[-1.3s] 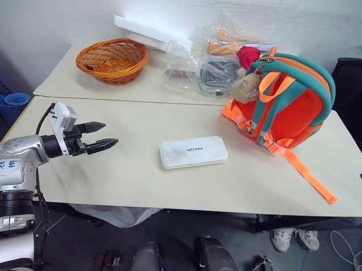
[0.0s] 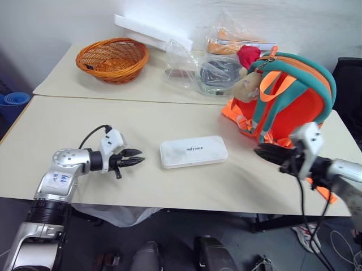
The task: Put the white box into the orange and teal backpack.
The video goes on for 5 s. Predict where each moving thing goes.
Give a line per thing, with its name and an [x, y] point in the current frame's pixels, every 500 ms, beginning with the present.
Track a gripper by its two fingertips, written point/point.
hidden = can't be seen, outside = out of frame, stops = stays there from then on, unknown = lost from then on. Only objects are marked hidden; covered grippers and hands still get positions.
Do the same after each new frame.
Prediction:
white box: [193, 152] [193, 152] [194, 151] [195, 150] [197, 147] [186, 141] [175, 126] [174, 110] [179, 94] [184, 77] [181, 77]
orange and teal backpack: [284, 103] [284, 103] [284, 103] [284, 103] [284, 103] [281, 101] [281, 99] [278, 101] [268, 115] [258, 129] [258, 130]
beige plush keychain: [245, 87] [245, 87] [245, 87] [245, 87] [245, 87] [243, 86] [243, 84] [240, 88] [233, 110] [225, 132] [226, 132]
left gripper: [142, 152]/[145, 159] [156, 151]/[157, 153] [161, 149]/[163, 149] [164, 148]/[167, 147] [179, 149]/[181, 146] [176, 145]/[179, 142] [166, 131]/[168, 127] [163, 117]/[165, 113] [165, 104]/[167, 100] [166, 91]/[168, 87] [163, 89]/[165, 88]
right gripper: [253, 150]/[259, 145] [229, 155]/[231, 152] [227, 156]/[228, 153] [228, 155]/[230, 152] [228, 155]/[230, 153] [251, 153]/[261, 148] [248, 129]/[267, 124] [240, 116]/[259, 112] [244, 135]/[256, 131] [247, 153]/[253, 149] [247, 157]/[252, 153]

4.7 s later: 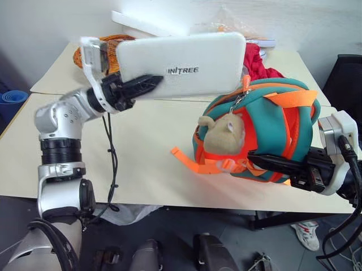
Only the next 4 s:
white box: [180, 66] [181, 84] [189, 75] [195, 109] hidden hidden hidden hidden hidden
orange and teal backpack: [256, 131] [259, 129] [265, 135] [267, 136] [267, 132] [268, 132] [267, 135] [265, 138] [260, 139]
beige plush keychain: [224, 134] [227, 130] [227, 130] [231, 133] [226, 122] [215, 103] [209, 102] [191, 111] [190, 148]
left gripper: [162, 81]/[164, 77] [164, 94]/[166, 94] [170, 86]/[173, 85] [207, 118]/[209, 122] [237, 112]/[239, 125] [218, 86]/[222, 117] [205, 86]/[212, 111] [185, 102]/[188, 112] [189, 144]/[189, 150]
right gripper: [247, 156]/[252, 152] [246, 158]/[251, 153] [250, 171]/[255, 165] [249, 164]/[253, 159] [241, 156]/[245, 152] [238, 158]/[243, 153] [241, 162]/[245, 158] [247, 165]/[251, 161] [249, 169]/[253, 164]

